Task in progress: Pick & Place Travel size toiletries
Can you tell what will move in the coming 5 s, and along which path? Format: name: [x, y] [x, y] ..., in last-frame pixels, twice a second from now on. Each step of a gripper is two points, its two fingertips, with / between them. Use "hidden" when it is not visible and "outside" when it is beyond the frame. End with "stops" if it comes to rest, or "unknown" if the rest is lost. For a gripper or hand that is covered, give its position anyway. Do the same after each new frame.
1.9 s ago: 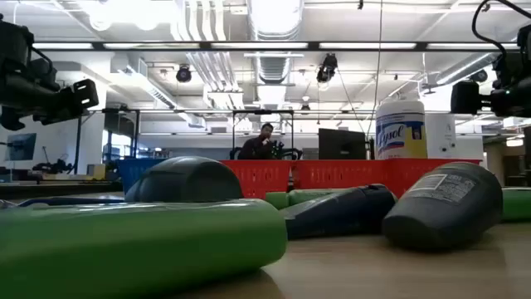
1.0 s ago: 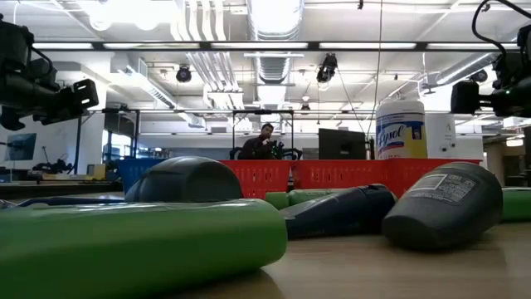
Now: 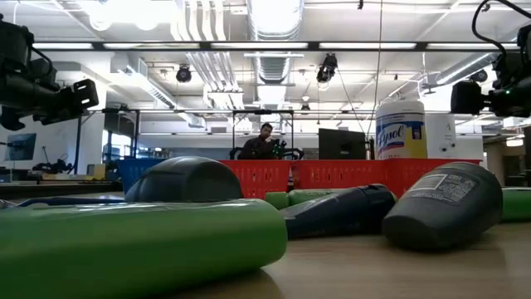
blue disposable razor: hidden hidden hidden hidden hidden hidden hidden hidden hidden [491, 96] [449, 122]
robot's right gripper: [466, 109]/[491, 110] [467, 109]/[489, 110] [443, 101]/[457, 117] [421, 40]/[413, 76] [407, 14]/[414, 67] [495, 103]/outside outside outside outside outside [404, 129]/[407, 130]

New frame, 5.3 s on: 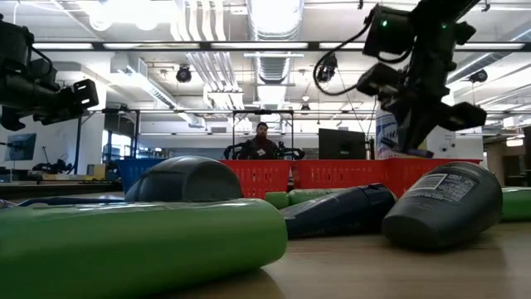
robot's left gripper: [79, 117]/[87, 115] [79, 117]/[87, 115] [79, 117]/[88, 115] [79, 118]/[88, 115] [78, 114]/[87, 112] [88, 117]/[91, 108] [135, 70]/[139, 62] [148, 100]/[151, 90] [109, 52]/[101, 35] [54, 132]/[35, 121] [56, 191]/[50, 190]
robot's right gripper: [404, 154]/[407, 155] [388, 160]/[407, 166] [347, 99]/[373, 118] [325, 84]/[345, 102] [322, 84]/[345, 108] [322, 94]/[344, 116] [323, 93]/[344, 115] [322, 92]/[345, 116] [325, 93]/[344, 115] [339, 102]/[359, 123] [348, 107]/[365, 125]

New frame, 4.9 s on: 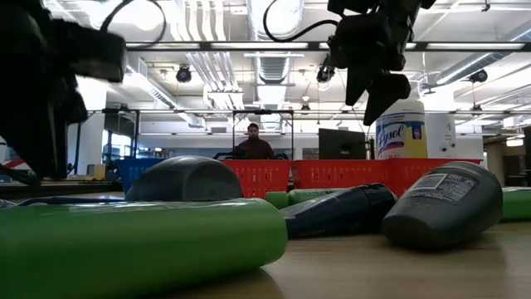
blue disposable razor: [71, 203] [71, 203] [69, 203] [83, 136] [191, 43] [233, 27] [253, 33] [273, 38] [275, 40] [275, 42] [316, 84]
robot's left gripper: [56, 183]/[48, 180] [73, 200]/[73, 201] [69, 215]/[67, 218] [80, 170]/[78, 169] [199, 47]/[199, 45] [250, 49]/[251, 47] [274, 40]/[274, 38] [274, 49]/[275, 47] [276, 50]/[277, 48] [276, 51]/[276, 49] [266, 67]/[270, 53]
robot's right gripper: [349, 106]/[365, 125] [351, 109]/[365, 126] [356, 117]/[371, 132] [342, 89]/[352, 118] [300, 7]/[292, 40] outside/[288, 26] outside/[290, 32] [291, 14]/[289, 37] [290, 26]/[290, 39] [291, 35]/[291, 38] [326, 74]/[327, 75]

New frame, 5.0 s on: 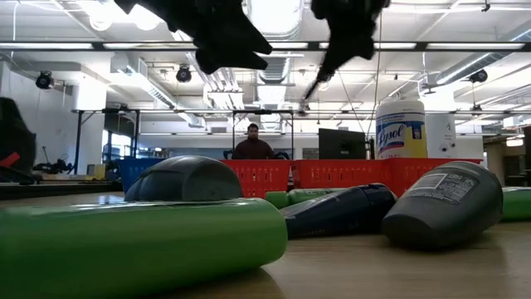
blue disposable razor: [316, 84] [406, 108] [403, 140] hidden hidden hidden hidden hidden hidden hidden hidden
robot's left gripper: [266, 67]/[270, 53] [255, 70]/[259, 58] [250, 77]/[254, 67] [239, 88]/[242, 80] [67, 113]/[10, 91] [42, 176]/outside outside outside [204, 1]/outside outside outside
robot's right gripper: [326, 74]/[327, 75] [411, 99]/[413, 100] [406, 139]/[410, 140] [402, 145]/[420, 149] [393, 110]/[414, 118] [396, 113]/[417, 121] [401, 115]/[418, 122] [404, 115]/[422, 123] [352, 52]/[363, 72] outside/[307, 9] outside

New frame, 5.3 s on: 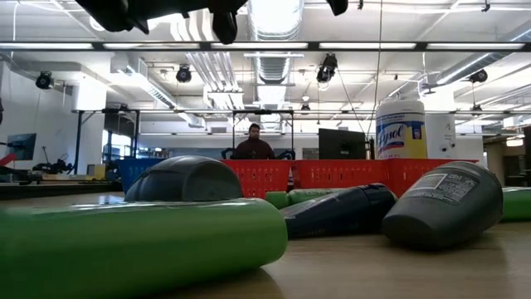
blue disposable razor: hidden hidden hidden hidden hidden [368, 88] [391, 129] hidden hidden hidden hidden
robot's left gripper: outside outside outside outside [292, 3]/outside [271, 59]/[274, 39] [259, 73]/[261, 57] [241, 91]/[242, 75] [105, 132]/[98, 120] outside outside
robot's right gripper: outside outside outside outside [287, 2]/[288, 5] [365, 95]/[367, 97] [395, 149]/[399, 151] [389, 147]/[407, 155] [388, 116]/[415, 129] [392, 114]/[417, 130] [400, 108]/[424, 127]

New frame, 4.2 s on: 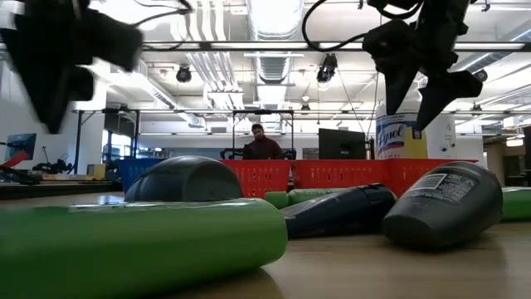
dark gray bottle: hidden hidden hidden hidden [35, 158] [138, 110] [154, 147] hidden hidden hidden hidden
robot's left gripper: [49, 132]/[43, 123] outside outside outside outside [154, 134]/[175, 117] [157, 168]/[185, 149] [185, 96]/[199, 65] [166, 102]/[177, 68] [138, 107]/[146, 68] [133, 103]/[138, 61]
robot's right gripper: [390, 115]/[418, 130] [395, 109]/[419, 127] [405, 110]/[428, 128] [405, 111]/[428, 127] [392, 98]/[420, 119] [385, 92]/[413, 113] [383, 94]/[413, 114] [446, 61]/[435, 98] outside/[474, 130] outside/[447, 160] outside/[430, 174]

